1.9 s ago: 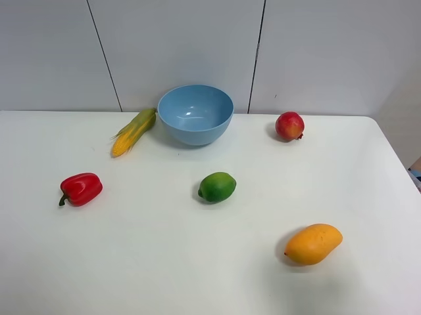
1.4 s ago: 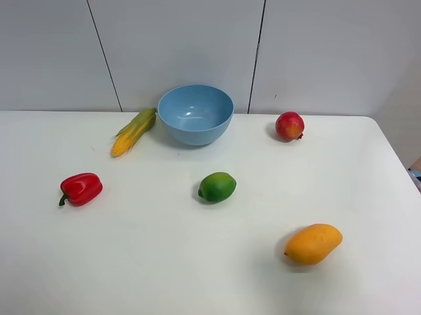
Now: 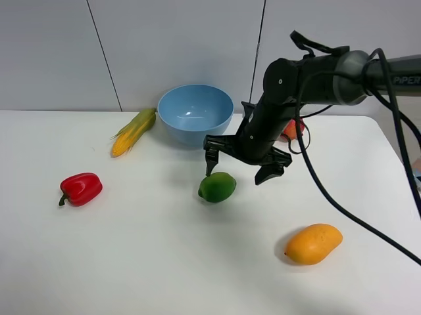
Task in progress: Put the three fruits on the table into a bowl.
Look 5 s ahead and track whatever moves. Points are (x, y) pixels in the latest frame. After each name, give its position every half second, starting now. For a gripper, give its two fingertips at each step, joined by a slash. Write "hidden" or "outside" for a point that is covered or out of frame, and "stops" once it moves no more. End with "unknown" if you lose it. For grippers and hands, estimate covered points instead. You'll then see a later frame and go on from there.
green lime: (217, 187) (217, 187) (214, 187) (208, 172) (190, 96) (188, 108) (187, 121) (202, 117) (192, 115) (190, 120) (197, 118)
black robot gripper: (208, 175)/(257, 184) (197, 184)/(242, 197) (196, 183)/(234, 197) (191, 167)/(225, 180) (172, 93)/(208, 101) (192, 89)/(228, 91) (213, 86)/(248, 80) (271, 97)/(308, 89) (293, 113)/(331, 108) (280, 122)/(310, 118) (283, 127)/(302, 125)

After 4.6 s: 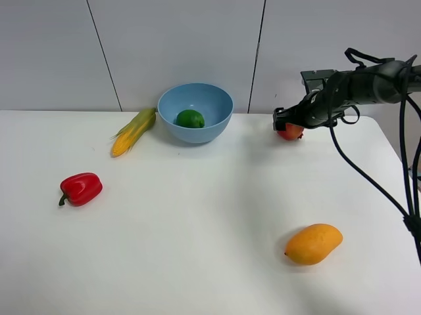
green lime: (190, 120) (199, 117) (197, 118) (195, 120) (197, 119) (197, 119) (205, 116) (211, 115) stops
red pomegranate: (289, 126) (289, 126) (288, 113) (287, 101) (237, 75) (200, 91) (191, 114) (188, 121) (186, 119) stops
black robot gripper: (279, 130)/(308, 127) (285, 126)/(301, 124) (280, 112)/(300, 114) (275, 97)/(300, 104) (224, 73)/(250, 78) (188, 95)/(212, 95) (177, 79)/(211, 83) (196, 87)/(238, 93) (238, 136)/(286, 143) (279, 185)/(333, 192) (315, 223)/(373, 242)

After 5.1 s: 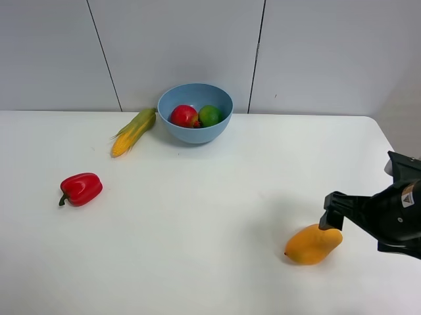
orange-yellow mango: (313, 244) (313, 244) (313, 244) (313, 244) (312, 245) (309, 240) (301, 201) (273, 98) (214, 76) (202, 110) (201, 114)
black robot gripper: (321, 229)/(380, 250) (311, 233)/(367, 252) (302, 228)/(357, 246) (291, 236)/(343, 254) (280, 242)/(327, 261) (286, 239)/(322, 254) (278, 198)/(315, 214) (250, 96)/(287, 111) (199, 77)/(230, 77) (184, 59)/(224, 57) outside

